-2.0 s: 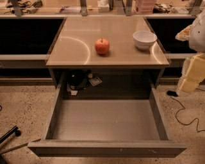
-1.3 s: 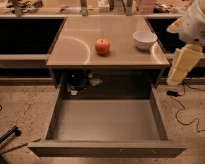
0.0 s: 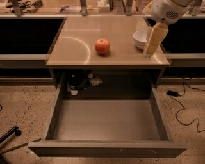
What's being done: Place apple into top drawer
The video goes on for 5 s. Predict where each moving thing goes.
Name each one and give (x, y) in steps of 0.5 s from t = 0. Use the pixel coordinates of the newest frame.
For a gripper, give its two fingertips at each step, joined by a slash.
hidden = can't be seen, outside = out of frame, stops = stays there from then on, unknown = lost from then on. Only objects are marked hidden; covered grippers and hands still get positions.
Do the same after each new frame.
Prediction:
red apple: (102, 46) (102, 46) (102, 46) (102, 46) (102, 46) (102, 46) (102, 46) (102, 46) (101, 44) (101, 43) (102, 41)
robot gripper with yellow fingers: (147, 56)/(143, 12) (138, 52)/(134, 13) (127, 51)/(123, 16) (117, 51)/(113, 19) (113, 52)/(109, 21) (108, 53)/(105, 22) (102, 59)/(100, 30) (101, 58)/(100, 32) (99, 54)/(99, 36) (100, 53)/(99, 35) (101, 50)/(100, 33)

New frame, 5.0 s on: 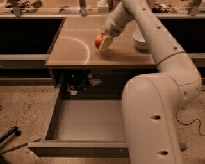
red apple: (102, 41) (107, 34) (107, 43) (105, 57) (109, 67) (110, 76) (107, 85) (105, 88) (106, 94) (107, 103) (108, 109)
robot gripper with yellow fingers: (101, 50)/(100, 33) (105, 45)/(104, 25) (104, 54)/(103, 33) (103, 70)/(101, 47) (106, 79)/(104, 57) (107, 88)/(105, 67) (104, 95)/(102, 77) (102, 98)/(101, 80) (103, 104)/(102, 86) (105, 114)/(104, 95) (105, 119)/(106, 100)

